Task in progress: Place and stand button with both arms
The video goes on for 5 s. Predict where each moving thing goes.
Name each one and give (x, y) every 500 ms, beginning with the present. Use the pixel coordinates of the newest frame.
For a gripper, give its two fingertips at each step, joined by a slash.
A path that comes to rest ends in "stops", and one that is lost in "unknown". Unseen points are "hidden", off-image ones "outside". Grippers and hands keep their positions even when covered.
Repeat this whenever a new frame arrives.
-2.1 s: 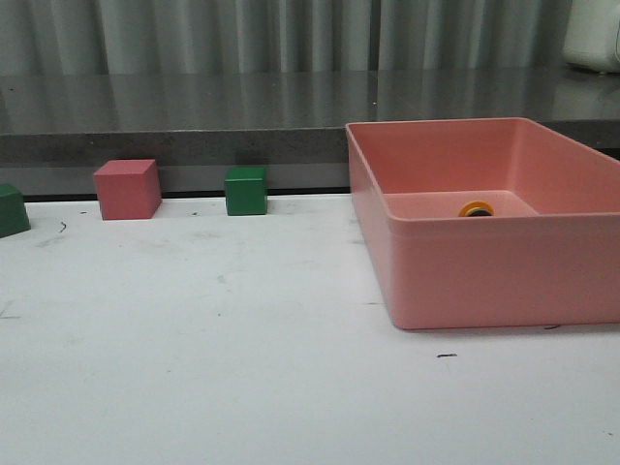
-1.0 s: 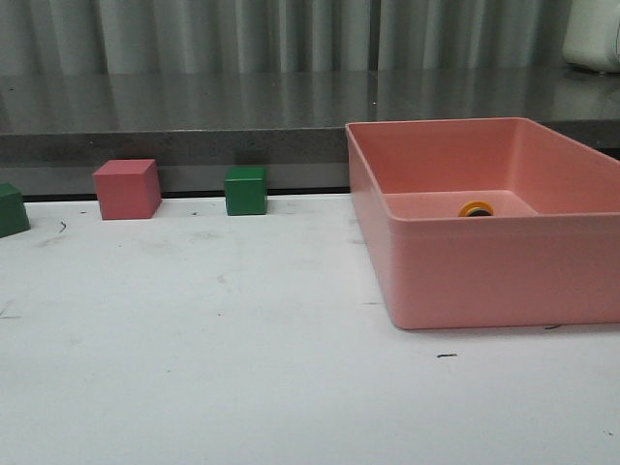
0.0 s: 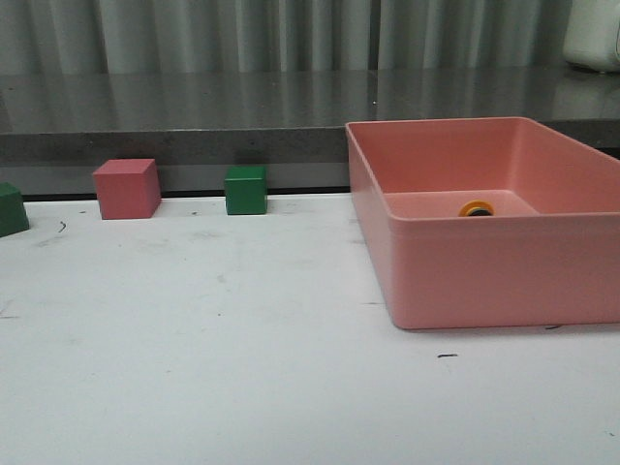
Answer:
yellow push button: (482, 227) (482, 227) (482, 227) (484, 227) (488, 227) (493, 227) (499, 187) (423, 86) (270, 145) (146, 229) (156, 253)
robot's right gripper: outside outside outside (474, 100)/(547, 108) (462, 199)/(527, 205) (463, 240)/(513, 244) (472, 209)/(510, 212) (400, 85)/(439, 89) (145, 127)/(194, 133) (122, 259)/(170, 260) (145, 302)/(190, 301)

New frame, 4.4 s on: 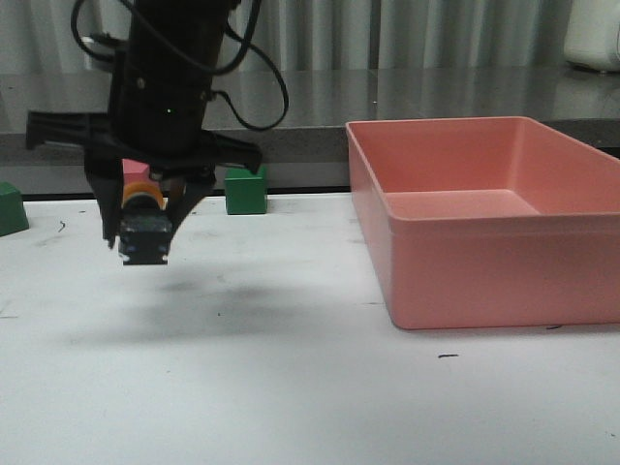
yellow push button: (144, 224) (154, 248) (164, 272) (172, 292) stops
robot's left gripper: outside outside outside outside outside outside outside outside outside (11, 138)/(88, 129) (117, 254)/(189, 232)
robot's right gripper: (111, 234)/(160, 236) (146, 302)/(191, 301) (138, 287)/(197, 286) (167, 141)/(167, 141) (338, 28)/(338, 28) (618, 54)/(618, 54) outside outside outside stops

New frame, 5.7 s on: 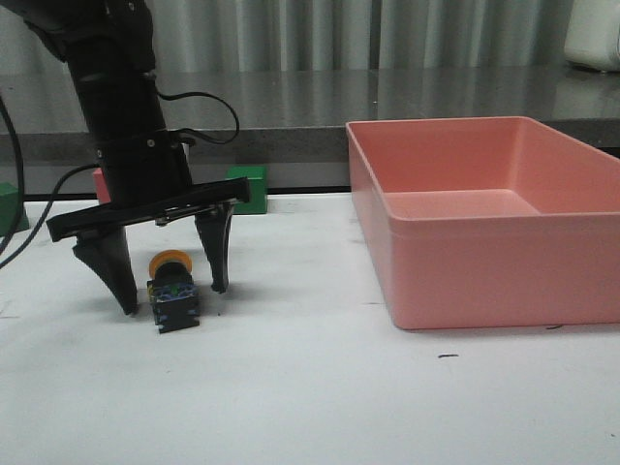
yellow push button: (172, 292) (178, 264) (153, 189) (60, 133) (87, 166) (130, 212) (148, 246) (149, 262) (149, 265) stops
robot's left gripper: (142, 315)/(211, 299) (164, 294)/(202, 286) (144, 200)/(181, 200) (45, 149)/(84, 145) (81, 173)/(114, 177) (141, 224)/(169, 232) (154, 274)/(180, 283) (153, 274)/(180, 285) (134, 249)/(177, 264) (10, 106)/(71, 115) outside

